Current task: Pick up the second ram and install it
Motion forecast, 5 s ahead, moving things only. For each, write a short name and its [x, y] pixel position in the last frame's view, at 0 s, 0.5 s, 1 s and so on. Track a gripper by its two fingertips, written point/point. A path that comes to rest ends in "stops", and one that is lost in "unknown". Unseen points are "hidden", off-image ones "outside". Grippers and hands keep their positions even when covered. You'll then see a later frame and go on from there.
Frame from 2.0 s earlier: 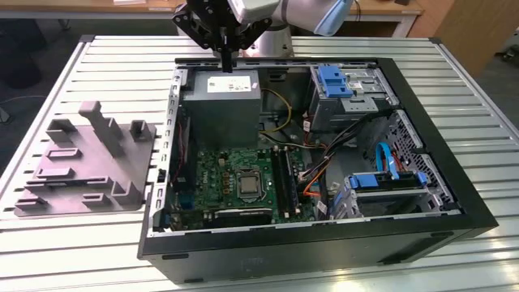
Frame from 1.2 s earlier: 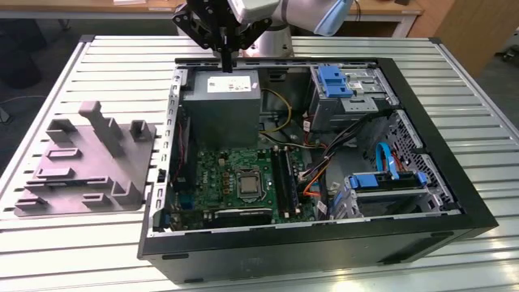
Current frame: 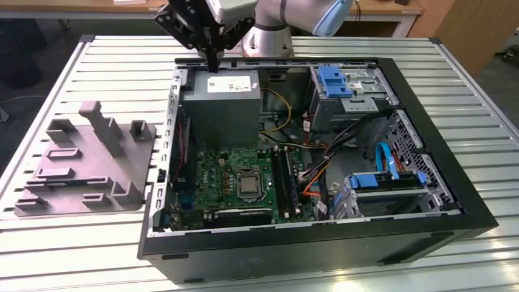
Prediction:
gripper: [214, 75]/[214, 75] [204, 76]/[203, 76] [192, 76]/[192, 76] [181, 76]/[181, 76] [170, 77]/[169, 77] [157, 77]/[157, 77] [145, 77]/[144, 77] [130, 77]/[130, 77] [116, 77]/[115, 77] [101, 77]/[100, 77] [86, 78]/[86, 78]

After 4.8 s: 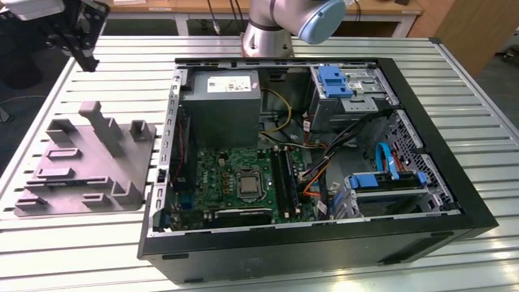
gripper: [92, 78]/[92, 78] [77, 78]/[77, 78] [62, 79]/[62, 79] [49, 79]/[49, 79] [38, 80]/[38, 80] [35, 80]/[35, 80] [32, 81]/[32, 81] [26, 86]/[26, 86] [20, 93]/[19, 93] [17, 103]/[17, 103] [16, 111]/[16, 111]

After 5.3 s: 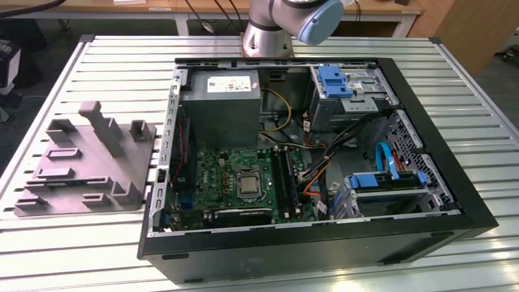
gripper: [17, 116]/[17, 116] [18, 125]/[18, 125] [20, 132]/[20, 132] [23, 137]/[23, 137] [26, 141]/[26, 141] [29, 145]/[28, 145] stops

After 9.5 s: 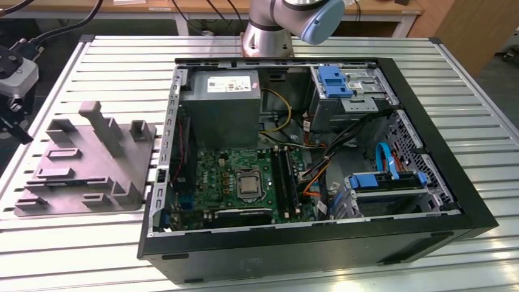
gripper: [29, 151]/[29, 151] [29, 152]/[29, 152] [29, 152]/[29, 152] [29, 153]/[29, 153] [30, 154]/[30, 154] [32, 154]/[31, 154] [34, 155]/[34, 155] [40, 158]/[40, 158] [43, 160]/[43, 160] [45, 162]/[45, 162] [48, 164]/[48, 164]

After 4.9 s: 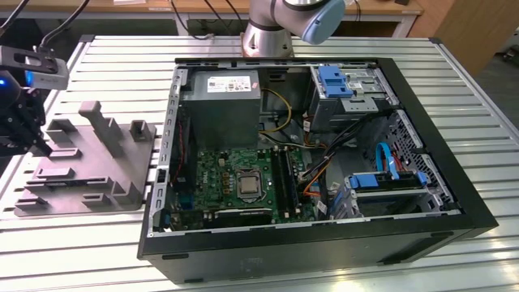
gripper: [47, 164]/[47, 164] [51, 166]/[51, 166] [53, 168]/[53, 168] [54, 169]/[54, 169] [58, 170]/[58, 170] [59, 172]/[59, 172] [60, 175]/[60, 175] [61, 177]/[61, 177] [61, 178]/[61, 178] stops

